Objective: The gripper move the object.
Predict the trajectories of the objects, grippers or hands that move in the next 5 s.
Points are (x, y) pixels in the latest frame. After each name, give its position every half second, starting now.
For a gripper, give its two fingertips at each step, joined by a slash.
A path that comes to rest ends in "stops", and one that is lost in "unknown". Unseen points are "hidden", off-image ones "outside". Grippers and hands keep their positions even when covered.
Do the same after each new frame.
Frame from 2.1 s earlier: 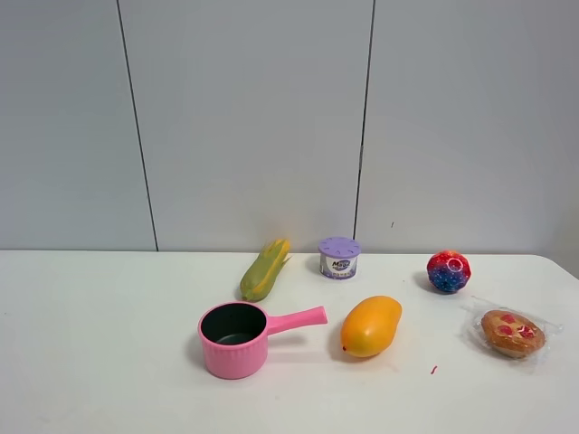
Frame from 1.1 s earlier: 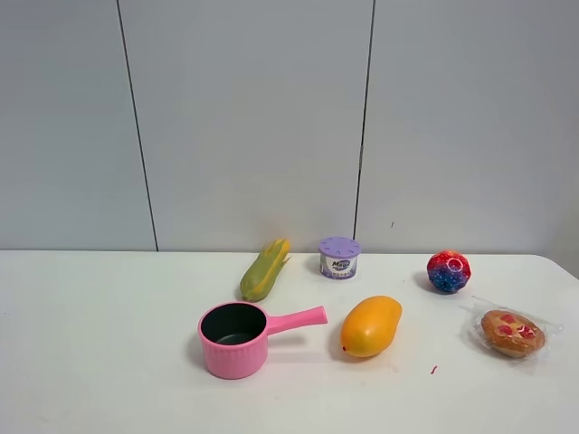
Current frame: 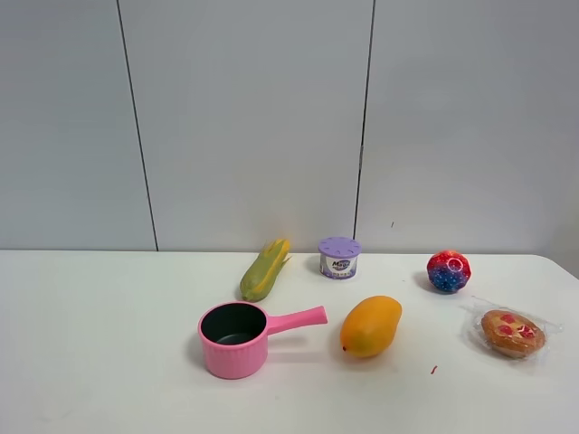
red and blue speckled ball: (449, 271) (449, 271) (449, 271) (449, 271) (449, 271) (449, 271) (449, 271) (449, 271) (449, 271) (449, 271) (460, 227)
black robot gripper: outside outside (543, 71)/(577, 74) (478, 169)/(554, 173) (448, 224)/(512, 230) (413, 242)/(472, 240) (425, 263)/(481, 252) (422, 277)/(475, 264) (422, 279)/(471, 266) (426, 279)/(467, 266) (434, 235)/(481, 225)

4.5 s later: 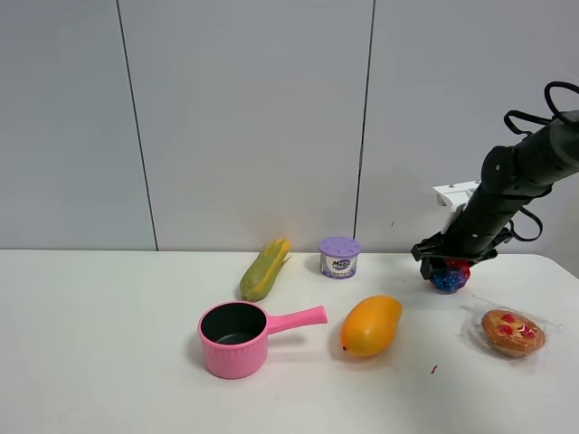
red and blue speckled ball: (449, 271) (461, 225) (456, 151) (372, 132) (309, 201) (271, 249) (241, 268) (215, 284) (224, 290) (231, 301) (244, 302)
black robot gripper: (426, 278)/(467, 266) (434, 233)/(482, 224) (425, 159)/(481, 148) (342, 142)/(395, 126) (283, 213)/(327, 197) (246, 263)/(288, 245) (214, 284)/(258, 262) (187, 303)/(235, 277) (196, 309)/(244, 282) (203, 321)/(250, 291) (216, 323)/(262, 291)

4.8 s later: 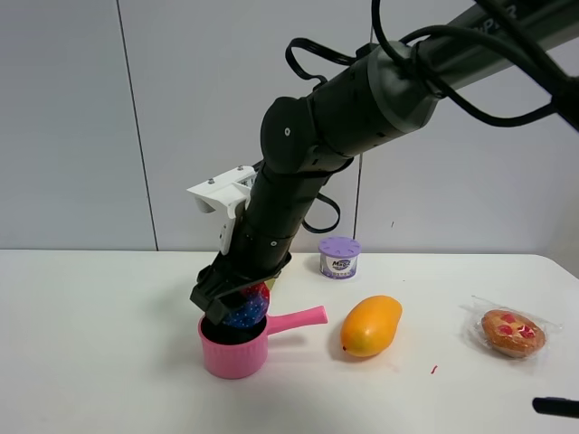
red and blue speckled ball: (243, 303) (243, 301) (239, 300) (236, 296) (236, 297) (235, 297) (235, 307) (235, 319) (235, 332) stops
black robot gripper: (215, 324)/(261, 292) (216, 322)/(261, 290) (211, 320)/(257, 290) (209, 316)/(255, 286) (208, 316)/(255, 286) (207, 316)/(255, 287) (203, 295)/(254, 263) (199, 268)/(252, 234) (194, 241)/(251, 205) (208, 159)/(272, 130) (255, 79)/(323, 50)

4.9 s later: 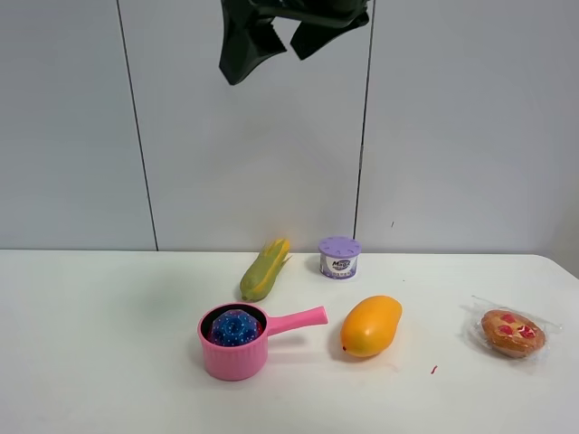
black robot gripper: (233, 84)/(301, 59) (374, 51)/(440, 2) outside outside outside outside outside outside outside outside outside

